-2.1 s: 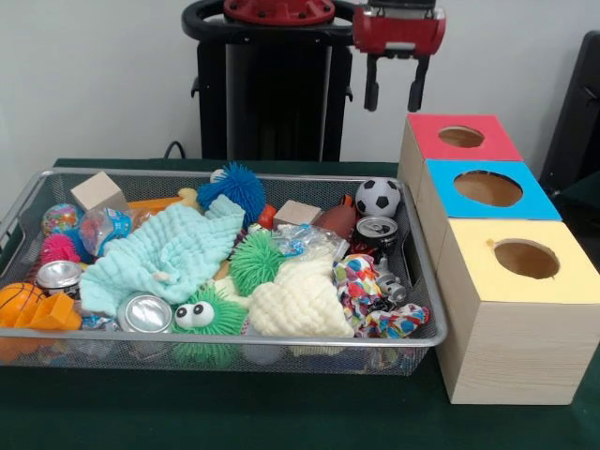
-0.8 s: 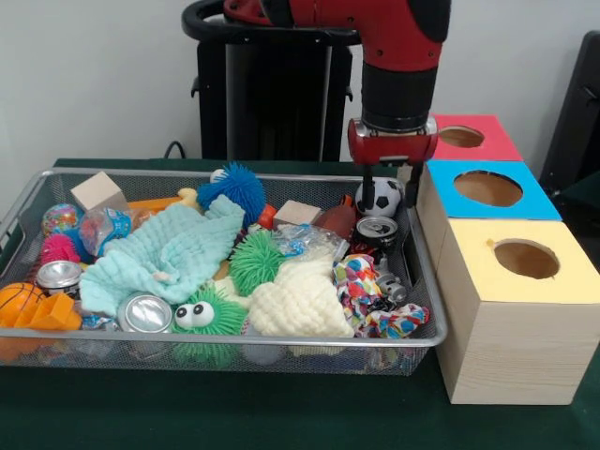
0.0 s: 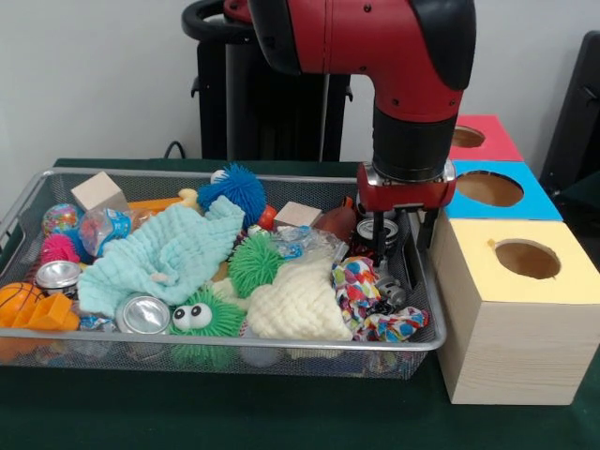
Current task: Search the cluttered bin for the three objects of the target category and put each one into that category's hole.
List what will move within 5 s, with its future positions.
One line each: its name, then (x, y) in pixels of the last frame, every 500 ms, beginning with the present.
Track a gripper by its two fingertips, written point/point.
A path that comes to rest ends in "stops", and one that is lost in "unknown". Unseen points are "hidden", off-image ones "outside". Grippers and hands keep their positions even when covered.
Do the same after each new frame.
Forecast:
gripper: (412, 248)/(380, 251) (412, 250)/(380, 253) (411, 251)/(379, 255) (410, 251)/(379, 255) (410, 252)/(378, 255) (416, 254)/(382, 257) (434, 241)/(395, 243) (447, 234)/(405, 236) (397, 298)/(354, 300) (379, 327)/(339, 329) (379, 340)/(340, 342)

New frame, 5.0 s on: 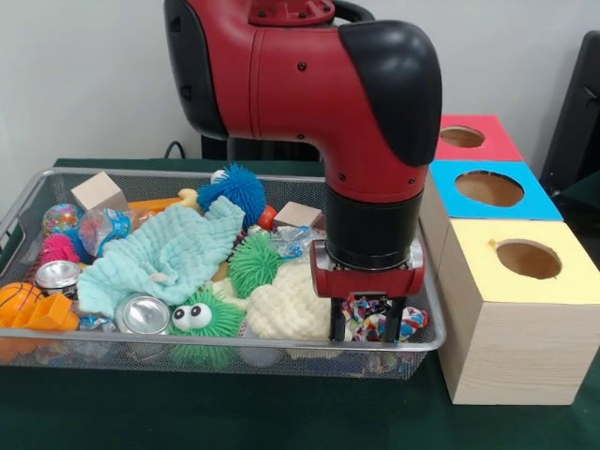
smaller colorful paper wad: (357, 297) (357, 297) (357, 293) (357, 292) (358, 297) (360, 302) (364, 293) (369, 284) (369, 291) (367, 300) (367, 302)
gripper: (379, 339)/(340, 341) (381, 342)/(343, 345) (384, 313)/(345, 315) (385, 301)/(346, 302) (381, 331)/(343, 332) (377, 343)/(341, 344) (382, 327)/(346, 328) (397, 315)/(362, 316) (394, 327)/(360, 327) (386, 341)/(360, 340) (377, 347)/(377, 347)

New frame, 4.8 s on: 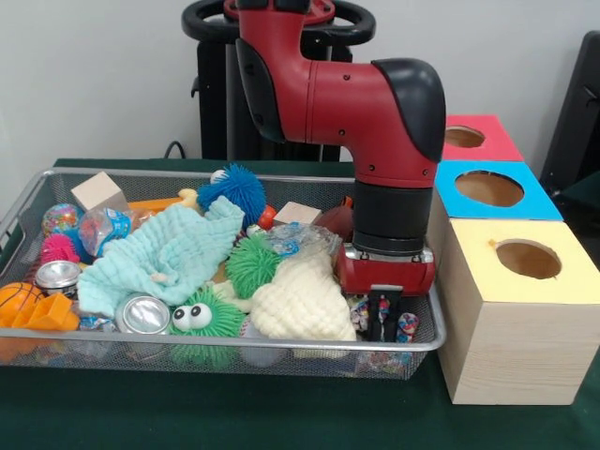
crumpled colorful polka-dot paper: (386, 335) (389, 330) (407, 291) (428, 233) (436, 199) (454, 192) (488, 199) (506, 205) (522, 204) (551, 194) (564, 205)
smaller colorful paper wad: (367, 303) (366, 299) (358, 270) (367, 285) stops
gripper: (377, 347)/(377, 347) (379, 344)/(379, 344) (399, 278)/(399, 278) (421, 211)/(421, 211) (420, 180)/(420, 180) (435, 173)/(435, 173) (477, 178)/(477, 178) (498, 186)/(498, 186) (514, 185)/(514, 185) (533, 173)/(533, 173) (557, 179)/(557, 179)

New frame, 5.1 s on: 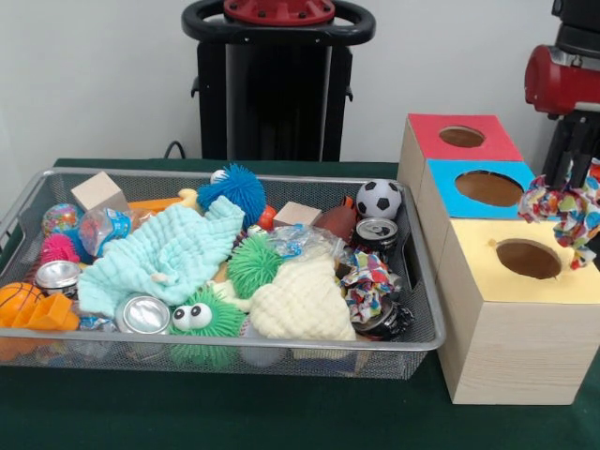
crumpled colorful polka-dot paper: (566, 208) (555, 230) (551, 249) (548, 264) (546, 271) (545, 285) (541, 319) (542, 327) (555, 306) (556, 279) (549, 255)
gripper: (556, 184)/(556, 184) (546, 209)/(546, 209) (542, 230)/(542, 230) (536, 251)/(536, 251) (529, 264)/(529, 264) (530, 276)/(530, 276) (519, 317)/(519, 317) (514, 315)/(514, 315) (528, 292)/(528, 292) (539, 262)/(539, 262) (522, 250)/(522, 250)

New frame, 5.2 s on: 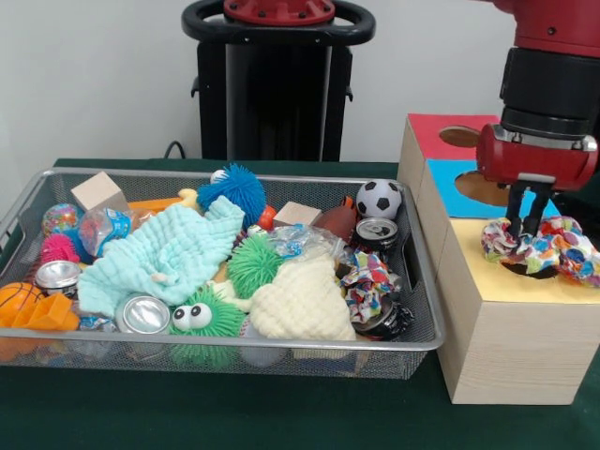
crumpled colorful polka-dot paper: (545, 247) (541, 244) (544, 249) (543, 255) (552, 261) (557, 265) (557, 266) (556, 263) stops
gripper: (513, 247)/(513, 247) (504, 242)/(504, 242) (506, 256)/(506, 256) (506, 270)/(506, 270) (509, 291)/(509, 291) (526, 305)/(502, 302) (525, 305)/(502, 302) (522, 292)/(499, 289) (526, 270)/(501, 266) (528, 265)/(502, 261) (532, 248)/(503, 243)

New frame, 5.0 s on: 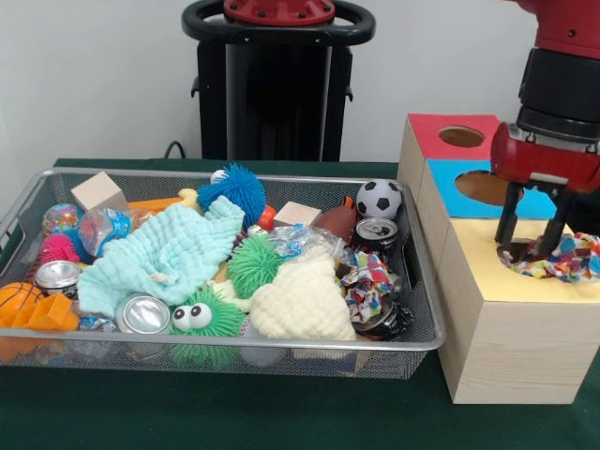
crumpled colorful polka-dot paper: (556, 260) (551, 258) (545, 257) (545, 257) (545, 257) (545, 257) (545, 259) (545, 265) (545, 273) (547, 277) (548, 283)
gripper: (532, 248)/(503, 243) (552, 208)/(513, 201) (588, 194)/(546, 188) (597, 197)/(555, 191) (588, 205)/(547, 199) (586, 207)/(545, 201) (572, 223)/(531, 217) (547, 253)/(506, 246) (544, 265)/(502, 257) (547, 273)/(506, 266) (547, 282)/(506, 274)

